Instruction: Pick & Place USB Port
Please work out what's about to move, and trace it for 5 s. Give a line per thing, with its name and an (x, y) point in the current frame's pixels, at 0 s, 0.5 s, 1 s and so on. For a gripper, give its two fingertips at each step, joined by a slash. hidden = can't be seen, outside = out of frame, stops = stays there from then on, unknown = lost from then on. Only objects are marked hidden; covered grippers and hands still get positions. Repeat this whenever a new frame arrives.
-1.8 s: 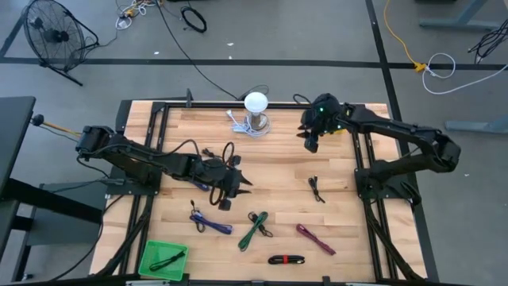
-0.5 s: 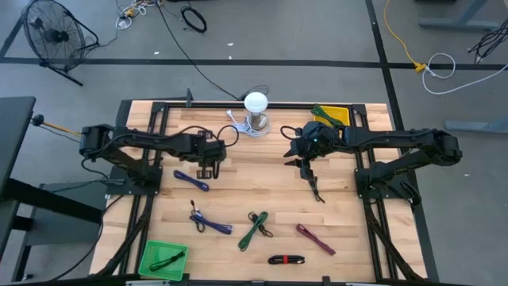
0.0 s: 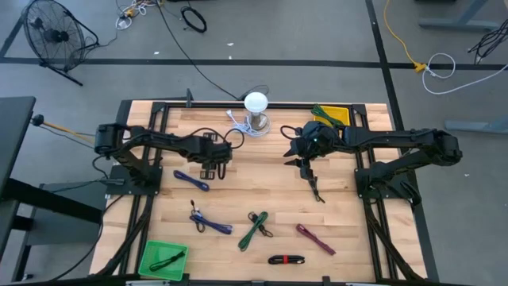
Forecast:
robot's left gripper: (215, 152)/(214, 161) (214, 156)/(213, 162) (208, 160)/(208, 160) (199, 175)/(199, 175) (169, 212)/(169, 212) (158, 250)/(158, 250) (158, 267)/(159, 267) (160, 264)/(161, 266) (159, 257)/(162, 263) (157, 213)/(159, 219) (169, 176)/(170, 182)
robot's right gripper: (285, 164)/(284, 157) (285, 164)/(284, 157) (284, 163)/(284, 156) (284, 158)/(285, 151) (282, 156)/(282, 149) stops

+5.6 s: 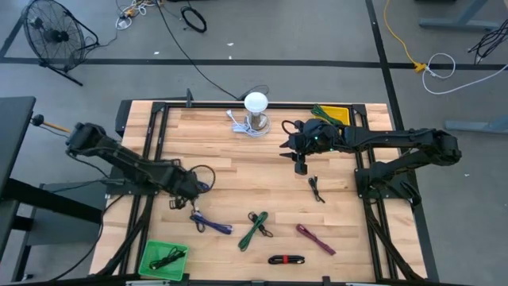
blue bundled cable: (191, 180) (191, 180) hidden hidden hidden hidden (249, 149) (255, 148) (263, 147) (266, 146) (283, 135)
robot's left gripper: (180, 182)/(181, 187) (189, 177)/(189, 183) (195, 180)/(195, 185) (196, 183)/(196, 183) (196, 173)/(196, 173) (220, 150)/(220, 151) (246, 150)/(246, 150) (263, 149)/(263, 150) (267, 148)/(267, 149) (267, 147)/(267, 149) (267, 151)/(267, 153)
robot's right gripper: (280, 155)/(280, 148) (278, 158)/(278, 151) (277, 158)/(277, 151) (277, 158)/(277, 151) (277, 158)/(277, 151) (274, 156)/(274, 149) (269, 154)/(269, 146) (265, 154)/(265, 147) (264, 154)/(264, 149) (266, 149)/(265, 148) (284, 140)/(285, 139)

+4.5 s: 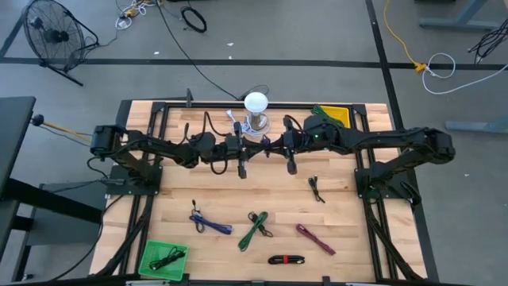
blue bundled cable: (266, 146) (283, 135) (302, 121) (319, 99) (324, 104) (330, 108) stops
robot's left gripper: (267, 147)/(267, 149) (267, 151)/(267, 153) (266, 167)/(266, 168) (265, 175)/(265, 176) stops
robot's right gripper: (266, 149)/(265, 148) (284, 140)/(285, 139) (303, 125)/(303, 125) (321, 107)/(321, 106) (338, 99)/(338, 98) (340, 98)/(340, 98) (337, 108)/(338, 108) (334, 113)/(335, 113) (333, 113)/(338, 109) (327, 114)/(331, 111) (311, 137)/(313, 134)

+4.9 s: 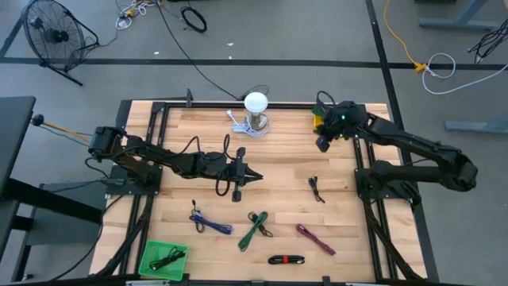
black USB cable: (316, 189) (316, 189) hidden hidden hidden hidden hidden (291, 176) (276, 181) (266, 185) (261, 186)
robot's left gripper: (263, 177)/(263, 179) (263, 178)/(262, 180) (262, 184)/(262, 186) (260, 199)/(259, 201) (260, 198)/(259, 200) (260, 198)/(259, 200) (261, 198)/(260, 199) (264, 193)/(264, 195) (263, 187)/(263, 189) (263, 181)/(261, 191) (262, 180)/(260, 192)
robot's right gripper: (314, 131)/(316, 128) (311, 162)/(312, 160) (313, 188)/(314, 185) (315, 192)/(319, 187) (317, 193)/(321, 187) (316, 192)/(318, 188) (312, 190)/(313, 189) (289, 177)/(289, 177) (279, 190)/(279, 189) (268, 194)/(268, 194) (261, 193)/(261, 192)

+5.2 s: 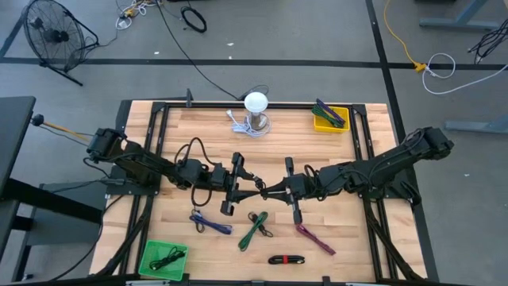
black USB cable: (260, 187) (256, 185) (259, 180) (263, 176) (265, 171) (260, 173) (260, 175) (259, 178) (251, 185) (225, 219) (195, 243)
robot's left gripper: (261, 180)/(259, 192) (260, 177)/(258, 189) (261, 174)/(259, 186) (262, 168)/(261, 180) (262, 168)/(261, 180) (262, 170)/(260, 181) (261, 176)/(261, 177) (263, 176)/(263, 177) (255, 186)/(255, 187) (227, 220)/(227, 221) (195, 247)/(195, 247)
robot's right gripper: (261, 193)/(261, 192) (261, 191)/(261, 191) (261, 192)/(261, 192) (267, 178)/(267, 178) (265, 180)/(265, 180) (261, 181)/(261, 181) (261, 186)/(261, 184) (266, 190)/(266, 182) (278, 187)/(278, 179) (279, 184)/(279, 177) (279, 181)/(280, 173)

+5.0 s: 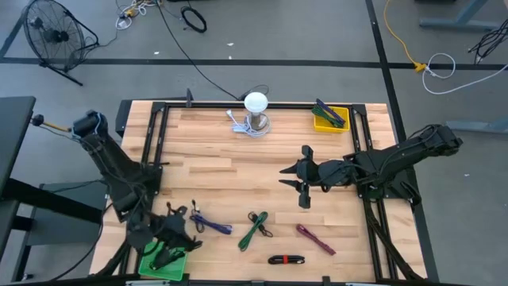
black USB cable: (195, 243) (181, 251) (174, 255) (171, 257) (169, 259) stops
robot's left gripper: (195, 247)/(195, 247) (174, 254)/(174, 255) (162, 258)/(162, 259) (168, 259)/(168, 262) (169, 258)/(170, 262) (191, 243)/(191, 246) (213, 222)/(211, 228) (214, 217)/(213, 226) (212, 222)/(211, 227) (216, 230)/(216, 231) (217, 219)/(217, 220)

